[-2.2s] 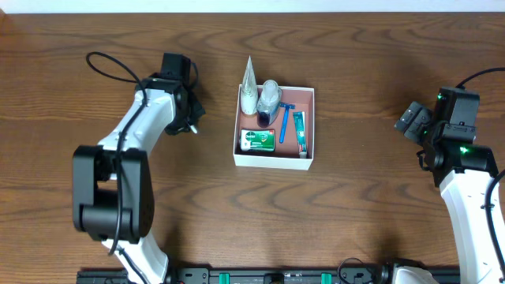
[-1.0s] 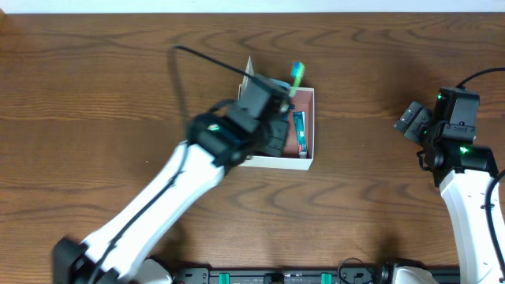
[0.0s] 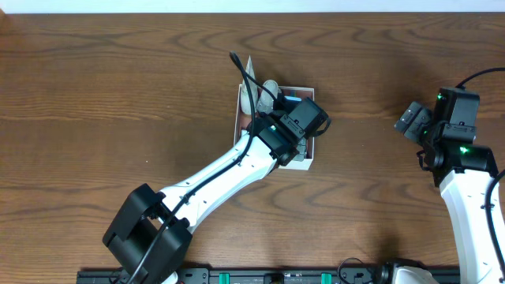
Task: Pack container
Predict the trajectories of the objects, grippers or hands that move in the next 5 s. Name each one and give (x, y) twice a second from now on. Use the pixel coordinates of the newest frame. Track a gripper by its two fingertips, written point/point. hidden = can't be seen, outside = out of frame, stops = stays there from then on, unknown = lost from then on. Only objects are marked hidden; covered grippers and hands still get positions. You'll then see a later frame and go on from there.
robot's left gripper: (291, 135)/(298, 136) (285, 137)/(297, 140) (234, 128)/(282, 141) (170, 182)/(220, 196) (168, 158)/(207, 152) (155, 162)/(190, 157) (135, 164)/(170, 155) (132, 161)/(170, 155) stops
robot's right gripper: (411, 113)/(448, 136) (411, 113)/(448, 136) (411, 113)/(448, 136) (411, 113)/(448, 136) (411, 113)/(448, 136) (411, 113)/(448, 136) (411, 113)/(448, 136) (411, 113)/(448, 136) (411, 113)/(448, 136) (411, 113)/(448, 136) (441, 116)/(482, 144)

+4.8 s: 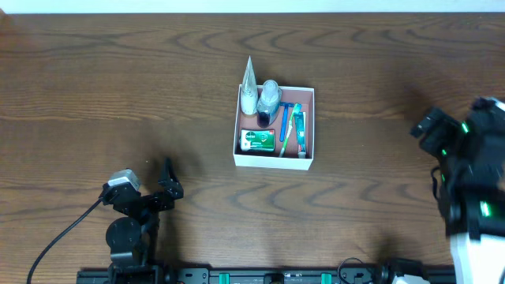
robot's right gripper: (426, 110)/(465, 136) (424, 142)/(463, 164) (391, 148)/(427, 157) (384, 153)/(421, 162) (379, 155)/(419, 160) stops

